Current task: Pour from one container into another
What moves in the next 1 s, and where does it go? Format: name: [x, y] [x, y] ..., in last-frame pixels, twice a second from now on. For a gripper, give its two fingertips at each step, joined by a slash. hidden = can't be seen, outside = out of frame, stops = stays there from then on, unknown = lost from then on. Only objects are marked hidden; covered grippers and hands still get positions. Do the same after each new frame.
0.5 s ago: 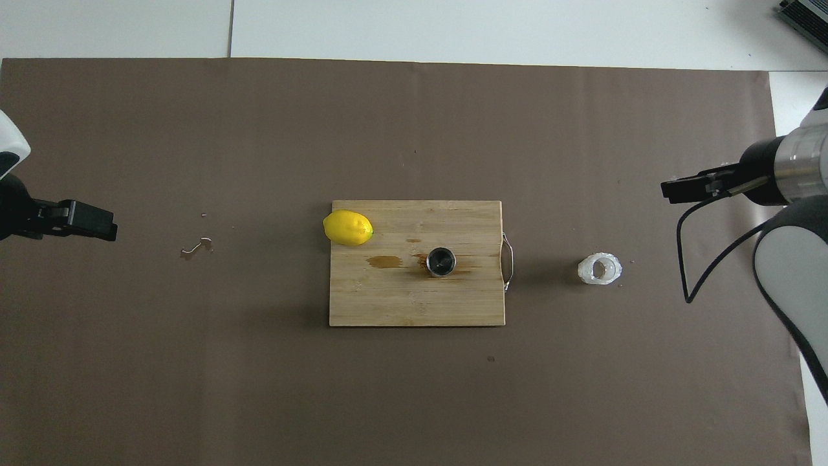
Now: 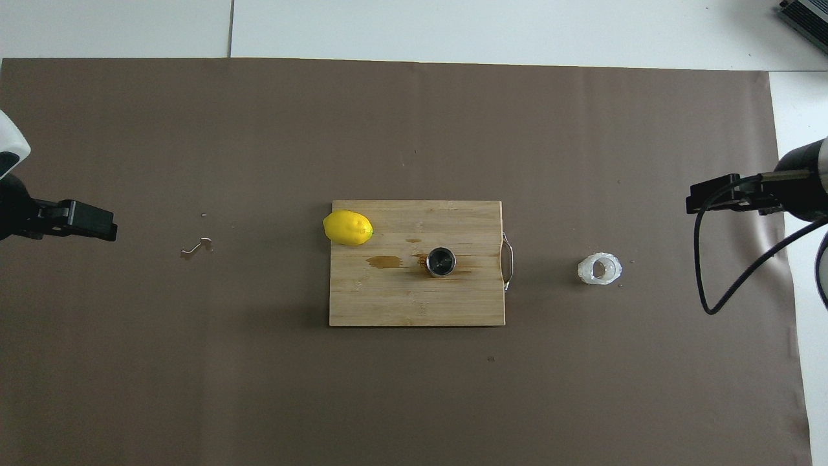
robot's right gripper: [759, 205]/[692, 203] [776, 228]/[705, 223] [779, 229]/[707, 224]

